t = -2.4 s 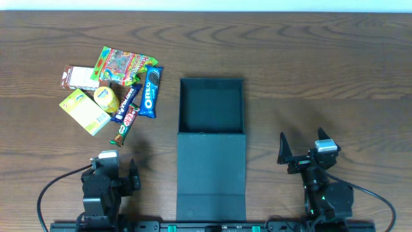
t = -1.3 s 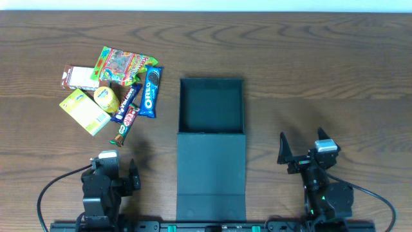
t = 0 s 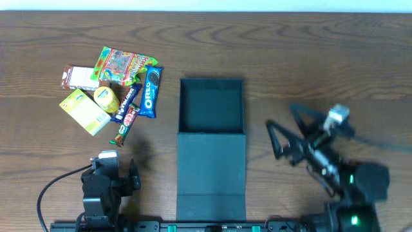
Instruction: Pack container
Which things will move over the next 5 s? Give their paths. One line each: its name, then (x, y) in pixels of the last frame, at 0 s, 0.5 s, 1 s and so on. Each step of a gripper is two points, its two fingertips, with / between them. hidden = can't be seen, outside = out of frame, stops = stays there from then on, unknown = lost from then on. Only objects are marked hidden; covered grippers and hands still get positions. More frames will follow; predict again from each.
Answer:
dark green box with hinged lid: (211, 148) (211, 148) (211, 148) (211, 148) (215, 144) (231, 131) (234, 98) (243, 75) (243, 59) (233, 54) (230, 54)
robot's right gripper: (269, 122)/(290, 106) (243, 41)/(270, 21) (223, 65)/(239, 41) (207, 84)/(218, 62) (235, 86)/(248, 66) (272, 87)/(292, 71) (294, 87)/(303, 83) (303, 93)/(306, 93) (288, 100)/(288, 100) (252, 93)/(275, 110) (240, 69)/(271, 58)

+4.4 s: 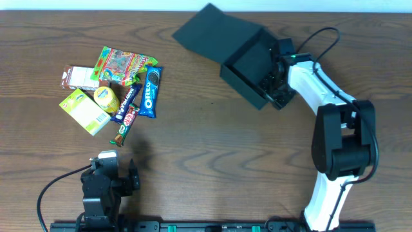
dark green box with hinged lid: (234, 54) (231, 54) (228, 54) (224, 56) (229, 61) (218, 65) (218, 67) (218, 67) (220, 69) (223, 66) (223, 66)
robot's right gripper: (263, 95)/(273, 105) (257, 62)/(288, 68) (230, 98)/(248, 81) (233, 94)/(233, 94) (210, 93)/(210, 93) (190, 94)/(194, 94) (206, 70)/(238, 72) (247, 83)/(267, 78) (255, 89)/(255, 89) (250, 93)/(257, 93) (240, 50)/(272, 47)

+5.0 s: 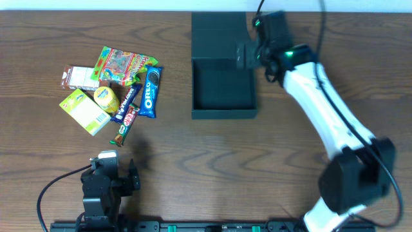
blue Oreo pack: (151, 92) (151, 92) (151, 92) (151, 92) (151, 92) (151, 92) (151, 92) (151, 92) (152, 92) (155, 90) (156, 72)
robot's left gripper: (100, 165)/(132, 162) (102, 157)/(133, 153) (106, 126)/(136, 126) (107, 66)/(137, 57) (142, 54)/(163, 43) (128, 76)/(148, 58) (135, 84)/(163, 77) (137, 91)/(166, 88) (146, 95)/(167, 94) (150, 97)/(163, 96) (151, 81)/(163, 81)
robot's right gripper: (240, 50)/(272, 47) (249, 34)/(283, 30) (249, 28)/(283, 24) (249, 30)/(283, 27) (249, 33)/(283, 30) (249, 34)/(283, 30) (248, 36)/(282, 32) (249, 38)/(282, 34) (249, 37)/(282, 33) (249, 37)/(282, 33) (261, 35)/(294, 32)

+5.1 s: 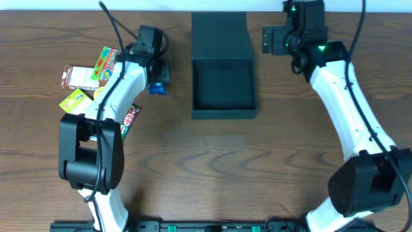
blue Oreo pack: (156, 69) (206, 69) (227, 70) (225, 74) (223, 76) stops
colorful gummy candy bag: (122, 66) (122, 66) (122, 66) (122, 66) (122, 66) (122, 66) (122, 66) (122, 66) (122, 65) (120, 61) (123, 56)
robot's left gripper: (151, 72)/(163, 72) (205, 61)/(216, 66) (221, 69)/(223, 81) (222, 58)/(223, 79) (214, 29)/(227, 55) (152, 64)/(179, 54) (153, 78)/(170, 56) (144, 85)/(151, 58) (141, 83)/(147, 57) (134, 76)/(135, 65) (140, 61)/(140, 60)
robot's right gripper: (268, 34)/(303, 33) (293, 34)/(327, 37) (293, 36)/(328, 39) (293, 40)/(327, 43) (293, 41)/(327, 43) (291, 42)/(325, 44) stops

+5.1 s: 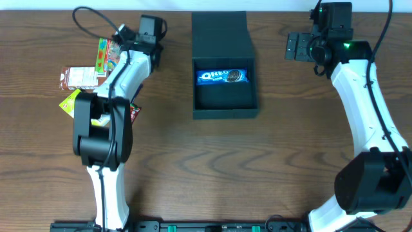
colorful gummy candy bag: (124, 55) (124, 55) (124, 55) (125, 55) (126, 53) (160, 30) (219, 68) (222, 86) (223, 97) stops
robot's left gripper: (142, 53)/(142, 53) (121, 37)/(148, 24) (120, 42)/(148, 46) (124, 53)/(149, 61) (129, 60)/(131, 61) (162, 29)/(162, 29) (219, 67)/(220, 67) (213, 85)/(240, 85) (195, 58)/(227, 53) (114, 44)/(142, 27) (108, 43)/(136, 28)
robot's right gripper: (291, 44)/(325, 47) (291, 46)/(324, 48) (291, 47)/(324, 50) (291, 47)/(324, 50) (291, 47)/(324, 50) (298, 46)/(332, 50) (343, 46)/(375, 58) (357, 53)/(387, 68) (348, 59)/(358, 61) (240, 87)/(240, 87) (230, 112)/(230, 112)

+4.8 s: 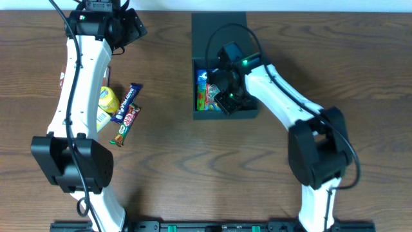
colorful gummy candy bag: (223, 97) (226, 99) (226, 99) (227, 100) (227, 100) (227, 100) (225, 101) (223, 102) (224, 103) (226, 104) (227, 104)
robot's left gripper: (107, 43)/(136, 28) (108, 43)/(137, 28) (108, 43)/(137, 28) (108, 43)/(137, 28) (147, 66)/(148, 66) (186, 89)/(187, 88) stops
robot's right gripper: (225, 108)/(225, 108) (235, 100)/(235, 100) (240, 103)/(240, 103) (249, 101)/(249, 101) (239, 88)/(239, 88) (234, 103)/(234, 103) (232, 106)/(232, 106) (227, 105)/(227, 105) (230, 103)/(230, 103) (235, 110)/(235, 110) (236, 104)/(236, 104)

